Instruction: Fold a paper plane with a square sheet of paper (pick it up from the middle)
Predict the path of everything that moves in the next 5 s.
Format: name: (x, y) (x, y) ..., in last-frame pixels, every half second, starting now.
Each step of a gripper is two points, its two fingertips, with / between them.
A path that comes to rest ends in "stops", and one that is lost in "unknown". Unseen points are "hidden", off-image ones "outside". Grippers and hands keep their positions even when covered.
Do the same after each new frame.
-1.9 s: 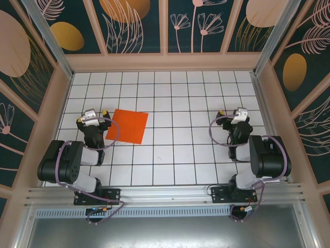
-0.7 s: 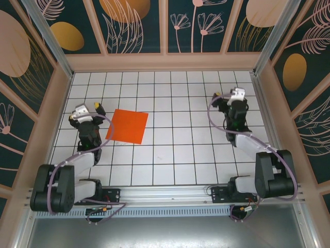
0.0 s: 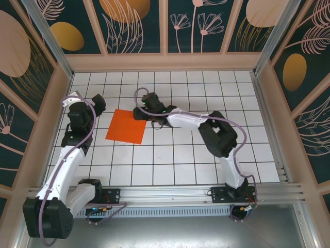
orange paper sheet: (127, 126) (127, 126) (150, 130) (171, 126) (171, 126) (175, 137) (178, 144) (178, 143) (177, 143) (173, 139) (167, 134)
robot's left gripper: (80, 107)/(96, 97) (78, 109)/(95, 98) (78, 111)/(94, 100) (78, 112)/(95, 101) (80, 113)/(96, 102) (82, 114)/(98, 104) (86, 115)/(102, 105) (88, 115)/(104, 106) (88, 116)/(104, 106) (100, 116)/(114, 107) (131, 127)/(140, 119)
robot's right gripper: (137, 113)/(150, 112) (127, 126)/(138, 126) (150, 130)/(161, 129) (164, 117)/(176, 117) (154, 119)/(166, 120) (158, 137)/(170, 136) (167, 139)/(185, 141) (169, 141)/(185, 142) (171, 141)/(183, 141) (164, 133)/(169, 134) (163, 126)/(166, 128)

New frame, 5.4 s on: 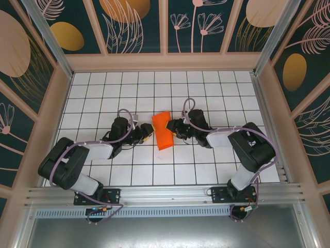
orange paper sheet: (163, 130) (163, 131) (164, 132) (164, 132) (166, 134) (168, 135) (171, 137) stops
robot's left gripper: (151, 134)/(155, 129) (157, 131)/(159, 128) (157, 128)/(158, 127) (158, 129)/(159, 127) (158, 128)/(158, 128) (165, 127)/(165, 127) (165, 133)/(165, 133) (165, 135)/(165, 135) (157, 131)/(164, 127) (146, 128)/(159, 122) (141, 126)/(155, 120)
robot's right gripper: (166, 126)/(169, 129) (165, 126)/(168, 130) (166, 128)/(169, 132) (166, 128)/(169, 132) (168, 127)/(175, 135) (180, 125)/(188, 132) (178, 132)/(186, 136) (173, 135)/(180, 138) (175, 137)/(180, 139) stops

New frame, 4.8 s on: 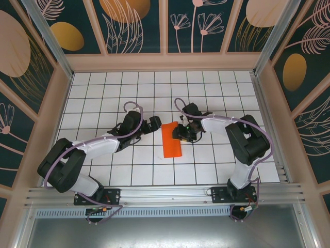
robot's left gripper: (144, 126)/(158, 121) (132, 124)/(146, 116) (133, 126)/(147, 119) (146, 127)/(153, 123) (161, 133)/(163, 132) (166, 133)/(166, 133) (166, 135)/(167, 135) stops
robot's right gripper: (174, 139)/(181, 140) (174, 140)/(181, 141) (174, 140)/(181, 141) (174, 140)/(181, 141) (174, 140)/(181, 141) (174, 140)/(181, 142) (174, 140)/(181, 142) (174, 141)/(181, 142) (177, 137)/(186, 138) (176, 131)/(176, 131) (171, 137)/(171, 137)

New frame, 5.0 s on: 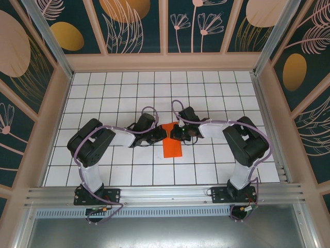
robot's right gripper: (171, 137)/(171, 137) (174, 138)/(174, 138) (186, 138)/(186, 138) (174, 134)/(174, 134) (180, 134)/(180, 134) (172, 129)/(172, 129) (177, 128)/(177, 128) (176, 124)/(176, 124) (174, 123)/(174, 123) (181, 119)/(181, 119) (175, 136)/(175, 136)

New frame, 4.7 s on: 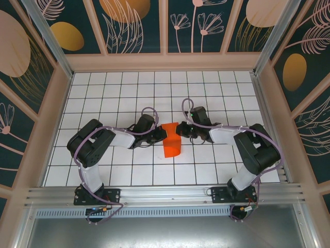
orange paper sheet: (172, 139) (172, 139) (171, 141) (171, 141) (171, 141) (171, 141) (171, 141) (171, 141) (161, 139) (154, 137) (154, 137)
robot's left gripper: (165, 137)/(166, 137) (165, 137)/(166, 137) (165, 137)/(166, 137) (165, 137)/(166, 137) (166, 137)/(166, 136) (165, 137)/(166, 137) (165, 137)/(166, 136) (166, 136)/(166, 136) (152, 133)/(152, 133) (150, 127)/(150, 126) (158, 124)/(159, 124)
robot's right gripper: (176, 130)/(176, 130) (174, 138)/(174, 138) (176, 142)/(176, 142) (175, 138)/(175, 138) (173, 148)/(174, 148) (179, 153)/(179, 153) (171, 149)/(171, 149) (179, 159)/(179, 159) (176, 136)/(176, 136) (164, 132)/(164, 133) (161, 132)/(161, 132)

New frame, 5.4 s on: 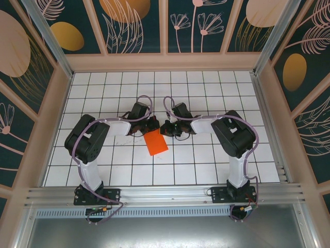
robot's left gripper: (159, 126)/(159, 126) (158, 127)/(159, 127) (158, 127)/(158, 127) (158, 127)/(158, 127) (158, 127)/(158, 127) (158, 127)/(158, 127) (158, 127)/(159, 127) (161, 125)/(162, 125) (160, 126)/(161, 126) (160, 125)/(161, 125) (155, 119)/(157, 119)
robot's right gripper: (160, 133)/(160, 133) (160, 133)/(160, 133) (162, 140)/(162, 140) (163, 141)/(163, 141) (161, 140)/(161, 140) (170, 150)/(170, 150) (162, 140)/(162, 140) stops

